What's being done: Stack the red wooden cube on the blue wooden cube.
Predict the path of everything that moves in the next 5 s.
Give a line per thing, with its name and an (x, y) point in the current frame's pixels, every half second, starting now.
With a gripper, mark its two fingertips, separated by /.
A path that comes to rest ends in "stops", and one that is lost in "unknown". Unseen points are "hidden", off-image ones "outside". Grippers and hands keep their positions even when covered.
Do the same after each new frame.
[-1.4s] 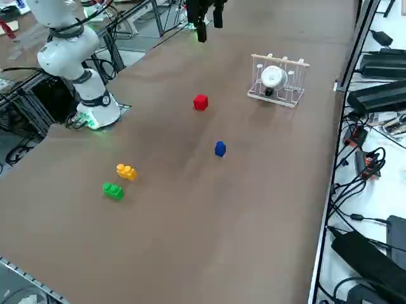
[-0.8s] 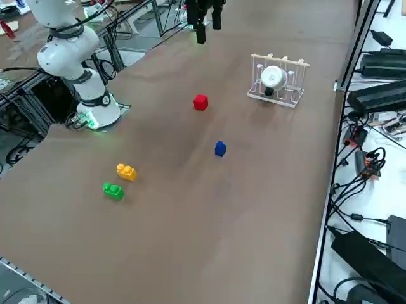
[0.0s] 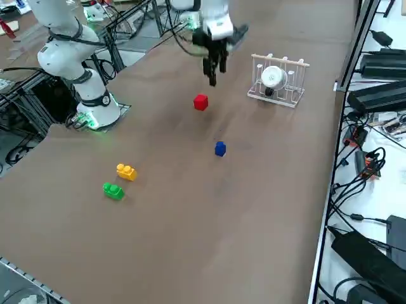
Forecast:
red wooden cube: (200, 103) (200, 103) (200, 103) (200, 103) (200, 103) (209, 103) (217, 104) (225, 105) (225, 117) (226, 129) (224, 132)
gripper: (213, 85)/(223, 72) (201, 98)/(211, 86) (195, 103)/(205, 92) (196, 106)/(206, 94) (196, 108)/(205, 96) (197, 108)/(204, 99) (207, 104)/(213, 95) (221, 112)/(225, 100) (223, 128)/(227, 116) (223, 137)/(226, 124) (219, 142)/(223, 130)

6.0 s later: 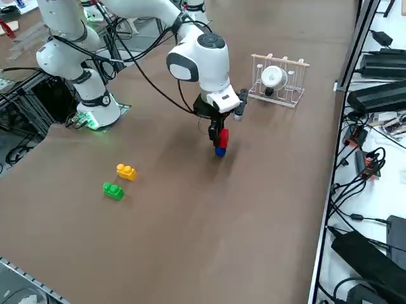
gripper: (217, 145)/(221, 132) (217, 145)/(221, 133) (217, 145)/(221, 133) (217, 145)/(221, 133) (216, 146)/(222, 129) (216, 146)/(222, 129) (225, 139)/(230, 122) (220, 99)/(229, 82) (199, 44)/(217, 28) (197, 35)/(215, 21) (199, 34)/(216, 21)

